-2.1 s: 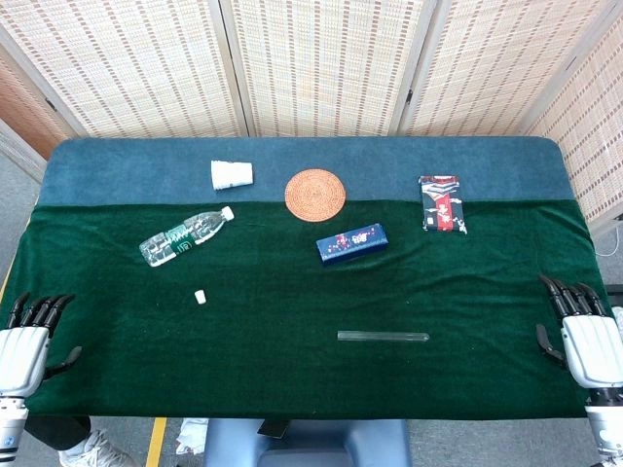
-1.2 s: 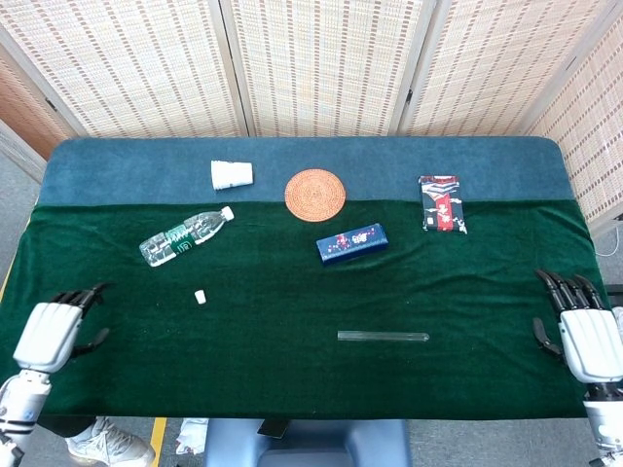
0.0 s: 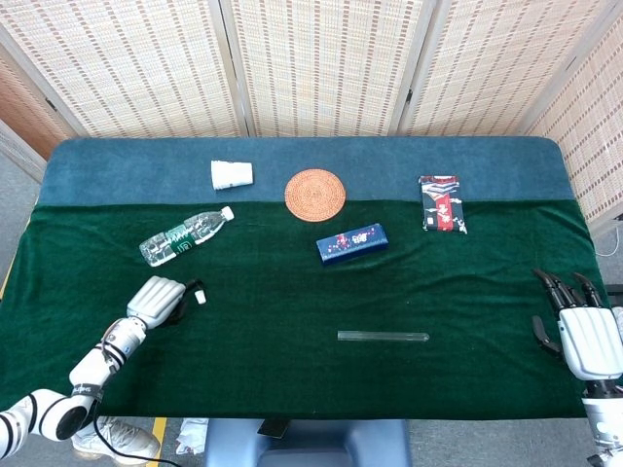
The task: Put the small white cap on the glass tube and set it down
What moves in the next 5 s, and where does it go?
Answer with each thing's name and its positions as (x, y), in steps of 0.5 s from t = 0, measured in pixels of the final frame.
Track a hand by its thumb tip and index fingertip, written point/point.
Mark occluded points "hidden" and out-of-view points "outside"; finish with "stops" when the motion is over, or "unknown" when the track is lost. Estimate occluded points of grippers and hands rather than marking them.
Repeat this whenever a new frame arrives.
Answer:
small white cap: (201, 297) (201, 299) (201, 305) (201, 309) (201, 307) (201, 307) (201, 307) (201, 307) (199, 301) (193, 296) (186, 300)
left hand: (185, 305)/(202, 287) (186, 305)/(201, 290) (186, 313)/(201, 299) (185, 319)/(202, 305) (188, 315)/(203, 297) (195, 319)/(205, 296) (197, 314)/(205, 298) (199, 312)/(204, 299) (197, 307)/(201, 293) (190, 302)/(192, 287) (182, 306)/(185, 291)
right hand: (535, 317)/(533, 270) (537, 317)/(535, 269) (536, 318)/(534, 270) (538, 319)/(536, 272) (540, 320)/(539, 272) (542, 321)/(541, 272) (544, 319)/(543, 272) (545, 319)/(545, 273) (524, 323)/(521, 277) (460, 337)/(452, 295) (403, 348)/(392, 317)

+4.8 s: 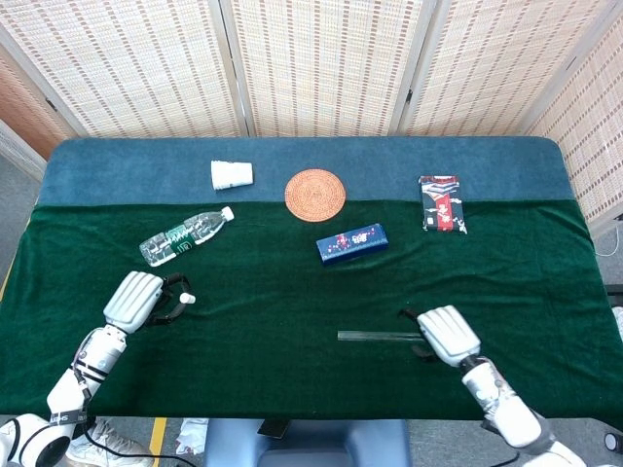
small white cap: (187, 299) (184, 302) (183, 302) (181, 299) (190, 289) (217, 294) (235, 301) (241, 304) stops
clear glass tube: (384, 337) (384, 337) (384, 337) (380, 334) (353, 320) (315, 312) (298, 311) (294, 311) stops
left hand: (184, 305)/(186, 290) (180, 307)/(183, 294) (179, 307)/(182, 293) (178, 305)/(180, 291) (185, 295)/(186, 281) (210, 300)/(213, 285) (229, 307)/(232, 292) (234, 310)/(237, 295) stops
right hand: (414, 348)/(401, 313) (387, 346)/(378, 322) (382, 343)/(374, 323) (378, 340)/(371, 321) (350, 326)/(346, 308) (310, 317)/(308, 301) (291, 316)/(289, 301) (287, 318)/(285, 302) (284, 318)/(283, 303) stops

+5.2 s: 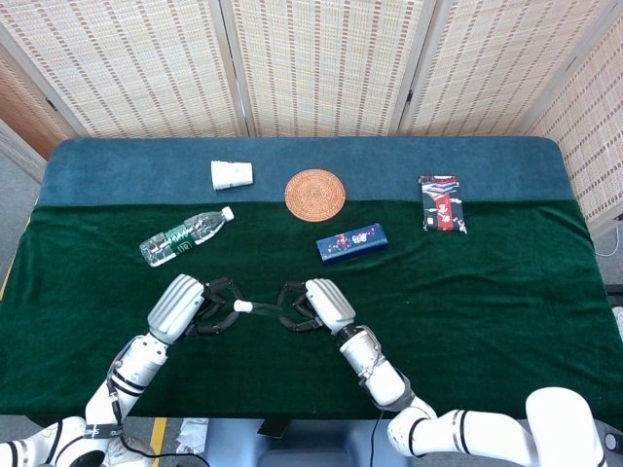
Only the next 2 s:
small white cap: (243, 306) (247, 307) (244, 308) (277, 310) (290, 300)
clear glass tube: (291, 311) (293, 312) (290, 311) (321, 305) (333, 296)
left hand: (237, 312)/(240, 298) (240, 314)/(243, 299) (237, 314)/(243, 275) (207, 315)/(213, 252) (181, 312)/(181, 253)
right hand: (279, 317)/(279, 304) (276, 317)/(276, 304) (280, 317)/(279, 303) (318, 310)/(317, 296) (333, 306)/(325, 284)

